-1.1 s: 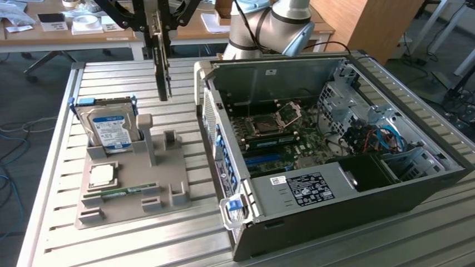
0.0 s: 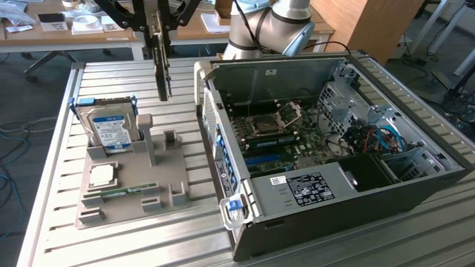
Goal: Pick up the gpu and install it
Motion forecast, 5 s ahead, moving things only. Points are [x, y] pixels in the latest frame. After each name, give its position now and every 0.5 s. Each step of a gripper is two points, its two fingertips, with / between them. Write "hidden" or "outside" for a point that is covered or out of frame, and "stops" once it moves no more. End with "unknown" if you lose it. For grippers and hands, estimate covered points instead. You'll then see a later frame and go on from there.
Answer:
graphics card with black fan: [162, 61] [162, 61] [162, 61] [162, 61] [163, 61] [168, 60] [176, 60] [183, 59] [190, 59] [198, 59] [206, 58]
gripper: [165, 56]/[152, 56] [165, 56]/[152, 56] [165, 56]/[152, 56] [165, 56]/[152, 56] [166, 56]/[153, 56] [172, 55]/[159, 56] [180, 55]/[167, 55] [187, 54]/[174, 55] [194, 54]/[182, 55] [202, 53]/[190, 54] [209, 53]/[197, 53]

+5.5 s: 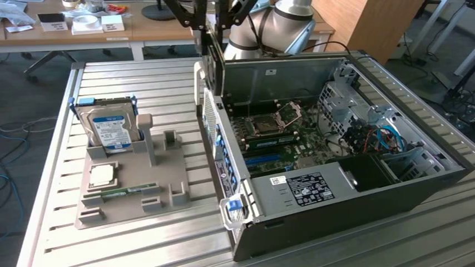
graphics card with black fan: [214, 58] [220, 57] [225, 57] [229, 57] [233, 57] [237, 56] [242, 56] [246, 56] [251, 56] [255, 56] [259, 56]
gripper: [216, 52]/[204, 53] [221, 52]/[210, 53] [227, 52]/[216, 52] [232, 51]/[221, 52] [236, 51]/[225, 52] [240, 51]/[229, 51] [244, 50]/[233, 51] [249, 50]/[238, 51] [253, 50]/[242, 51] [257, 50]/[246, 50] [261, 49]/[250, 50]

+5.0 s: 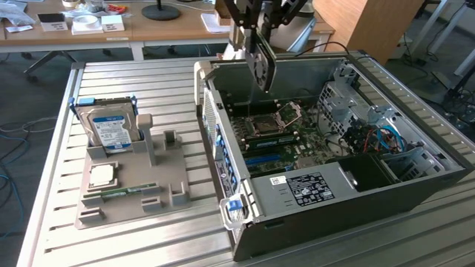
graphics card with black fan: [259, 56] [263, 55] [267, 55] [271, 54] [275, 54] [279, 54] [283, 54] [287, 53] [290, 53] [294, 53] [297, 53]
gripper: [261, 49]/[250, 50] [264, 49]/[254, 50] [268, 49]/[258, 50] [272, 49]/[262, 49] [276, 49]/[266, 49] [280, 48]/[270, 49] [284, 48]/[274, 49] [288, 48]/[278, 48] [291, 48]/[282, 48] [295, 47]/[285, 48] [299, 47]/[289, 48]

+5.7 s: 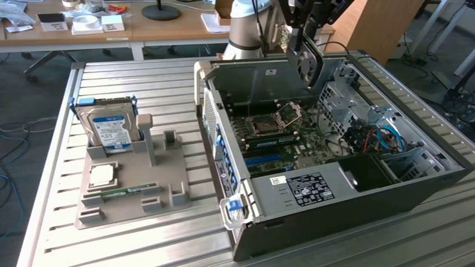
graphics card with black fan: [302, 53] [305, 52] [310, 52] [315, 52] [319, 51] [322, 51] [324, 51] [325, 51] [327, 50] [332, 50] [336, 50]
gripper: [303, 47]/[294, 47] [307, 47]/[297, 47] [313, 46]/[304, 47] [317, 46]/[308, 46] [321, 46]/[312, 46] [324, 45]/[315, 46] [327, 45]/[318, 46] [328, 45]/[319, 46] [329, 45]/[320, 46] [333, 45]/[325, 45] [338, 45]/[330, 45]

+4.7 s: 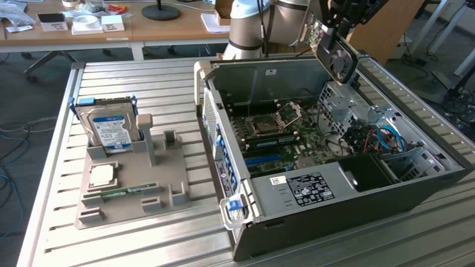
graphics card with black fan: [334, 50] [338, 50] [342, 50] [346, 50] [350, 49] [353, 49] [357, 48] [358, 48] [361, 48] stops
gripper: [335, 45]/[327, 45] [340, 44]/[332, 45] [345, 44]/[337, 45] [349, 44]/[341, 44] [352, 44]/[344, 44] [356, 44]/[348, 44] [360, 43]/[352, 44] [362, 43]/[354, 44] [364, 43]/[357, 43] stops

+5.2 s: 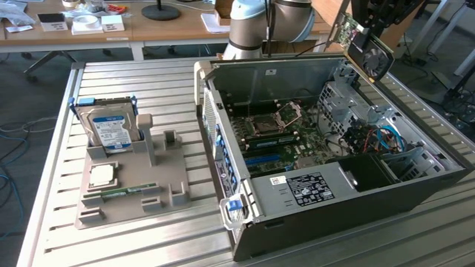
graphics card with black fan: [364, 49] [363, 49] [362, 49] [362, 49] [362, 49] [361, 50] [360, 51] [359, 52] [358, 53] stops
gripper: [368, 43]/[360, 43] [367, 43]/[359, 43] [366, 43]/[358, 44] [366, 43]/[358, 44] [366, 43]/[358, 44] [365, 45]/[357, 46] [364, 47]/[357, 47] [364, 47]/[356, 47] [363, 49]/[355, 50] stops

